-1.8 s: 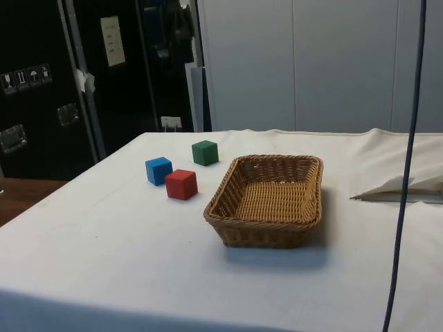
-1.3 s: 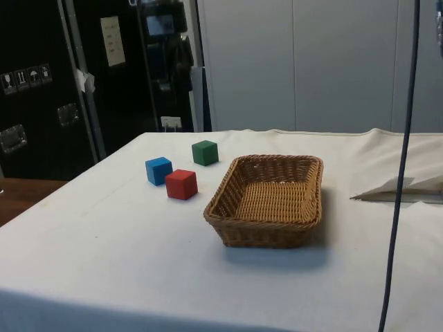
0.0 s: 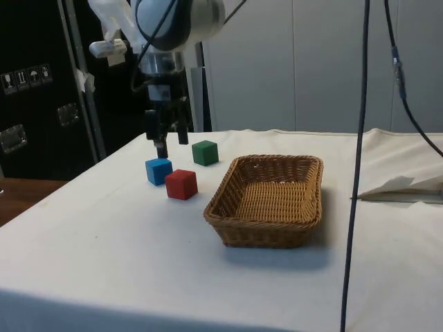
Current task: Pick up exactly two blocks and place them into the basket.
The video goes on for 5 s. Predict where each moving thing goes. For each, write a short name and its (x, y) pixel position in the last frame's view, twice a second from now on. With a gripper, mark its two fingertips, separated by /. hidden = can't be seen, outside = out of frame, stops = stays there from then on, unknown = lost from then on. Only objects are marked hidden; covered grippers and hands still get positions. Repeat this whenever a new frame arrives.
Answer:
red block: (181, 185) (181, 185) (181, 185) (181, 185) (180, 184) (182, 169) (192, 145) (203, 124) (215, 104) (230, 122) (246, 139)
black robot gripper: (163, 156)/(183, 142) (163, 171)/(184, 156) (164, 186)/(185, 170) (167, 187)/(183, 173) (169, 185)/(181, 173) (172, 170)/(184, 157) (182, 146)/(193, 133) (194, 124)/(204, 113) (206, 104)/(215, 93) (222, 122)/(230, 109) (238, 139)/(246, 125)

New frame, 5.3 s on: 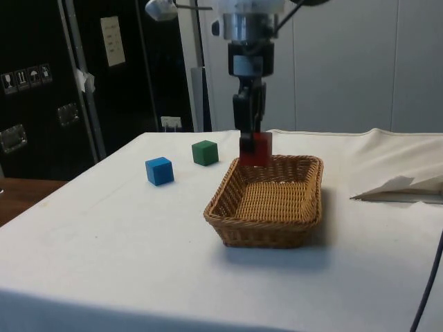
red block: (255, 149) (262, 179) (253, 203) (252, 203) stops
black robot gripper: (247, 150)/(255, 135) (253, 182)/(261, 165) (246, 203)/(255, 186) (229, 186)/(241, 169) (212, 169)/(227, 152) (195, 151)/(213, 136) (176, 150)/(195, 134) (161, 154)/(179, 138) (149, 152)/(168, 136) (146, 154)/(165, 138) (149, 158)/(167, 143)

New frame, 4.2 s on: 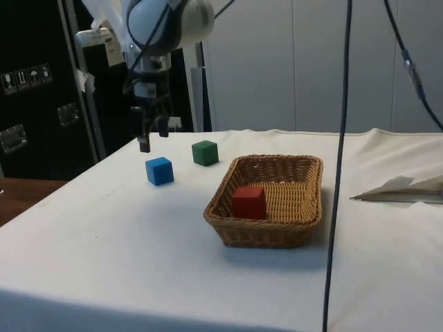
black robot gripper: (145, 151)/(164, 136) (147, 156)/(166, 140) (149, 160)/(168, 146) (149, 163)/(169, 151) (151, 154)/(173, 144) (154, 147)/(176, 139) (154, 149)/(179, 142) (150, 156)/(177, 147) (146, 163)/(175, 153) (145, 167)/(173, 157) (147, 170)/(169, 160)

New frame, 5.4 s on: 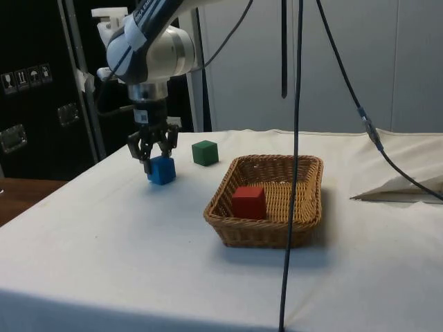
blue block: (161, 170) (161, 154) (160, 138) (161, 121) (169, 106) (176, 90) (190, 85) (213, 95) (233, 103) (244, 122) (256, 142)
black robot gripper: (148, 172)/(167, 162) (147, 156)/(165, 145) (145, 140)/(163, 129) (146, 124)/(163, 112) (154, 108)/(171, 97) (163, 92)/(179, 81) (178, 86)/(192, 76) (202, 97)/(215, 86) (223, 107)/(234, 94) (234, 126)/(244, 113) (245, 145)/(257, 132)

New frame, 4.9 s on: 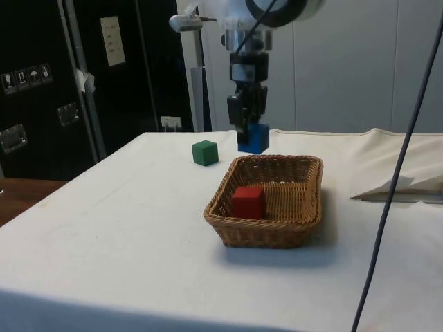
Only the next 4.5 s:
blue block: (253, 138) (266, 156) (271, 171) (263, 178) stops
black robot gripper: (243, 142)/(254, 129) (255, 160)/(267, 145) (260, 171)/(274, 157) (256, 172)/(276, 160) (244, 159)/(264, 146) (227, 140)/(247, 131) (222, 140)/(239, 130) (216, 140)/(231, 129) (207, 144)/(219, 131) (190, 154)/(203, 138)

